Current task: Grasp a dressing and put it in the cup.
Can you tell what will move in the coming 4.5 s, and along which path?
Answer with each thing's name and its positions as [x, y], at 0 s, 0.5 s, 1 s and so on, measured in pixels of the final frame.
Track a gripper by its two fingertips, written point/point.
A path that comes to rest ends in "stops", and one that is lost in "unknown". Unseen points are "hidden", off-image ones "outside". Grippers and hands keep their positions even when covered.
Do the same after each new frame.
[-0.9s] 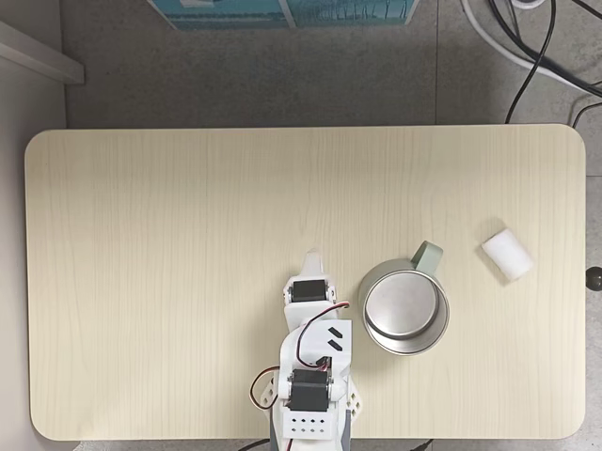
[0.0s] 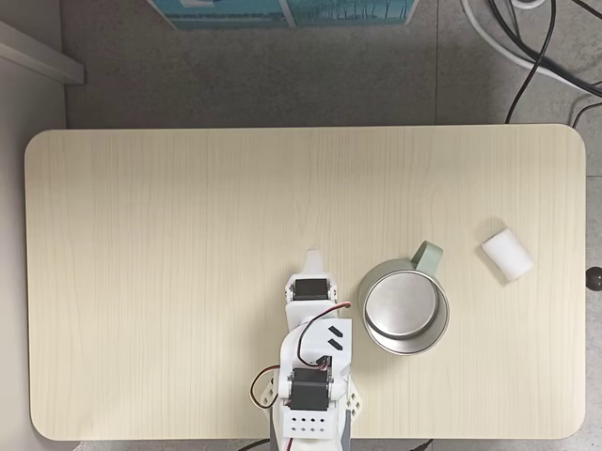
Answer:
white rolled dressing: [508, 255] [508, 255] [508, 255] [508, 255] [508, 255] [508, 253] [498, 261] [516, 271] [422, 299] [411, 299]
white robot gripper: [313, 249]/[313, 256] [380, 251]/[378, 258] [446, 253]/[443, 260] [516, 245]/[507, 258] [537, 246]/[512, 269] [527, 240]/[499, 266] [509, 253]/[490, 268] [527, 262]/[508, 278] [431, 288]/[415, 305] [428, 281]/[408, 305]

